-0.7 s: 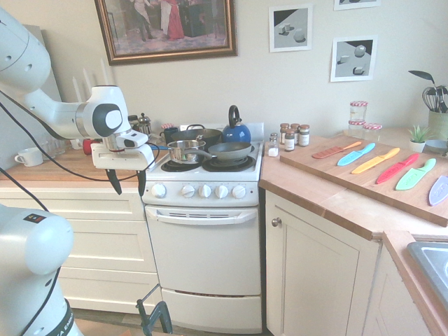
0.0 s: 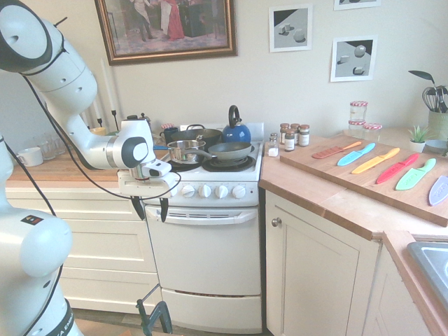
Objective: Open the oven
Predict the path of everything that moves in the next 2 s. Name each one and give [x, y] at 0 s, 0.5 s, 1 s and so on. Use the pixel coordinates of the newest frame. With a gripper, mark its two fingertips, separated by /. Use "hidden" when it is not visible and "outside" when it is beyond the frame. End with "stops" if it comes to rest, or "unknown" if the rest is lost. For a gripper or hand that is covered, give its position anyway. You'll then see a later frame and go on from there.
white oven door: [206, 250] [206, 250] [206, 250] [202, 259] [199, 266]
robot gripper: [143, 220]/[163, 222] [168, 216]/[186, 218] [179, 216]/[197, 218] [181, 243]/[200, 244] [183, 265]/[203, 265]

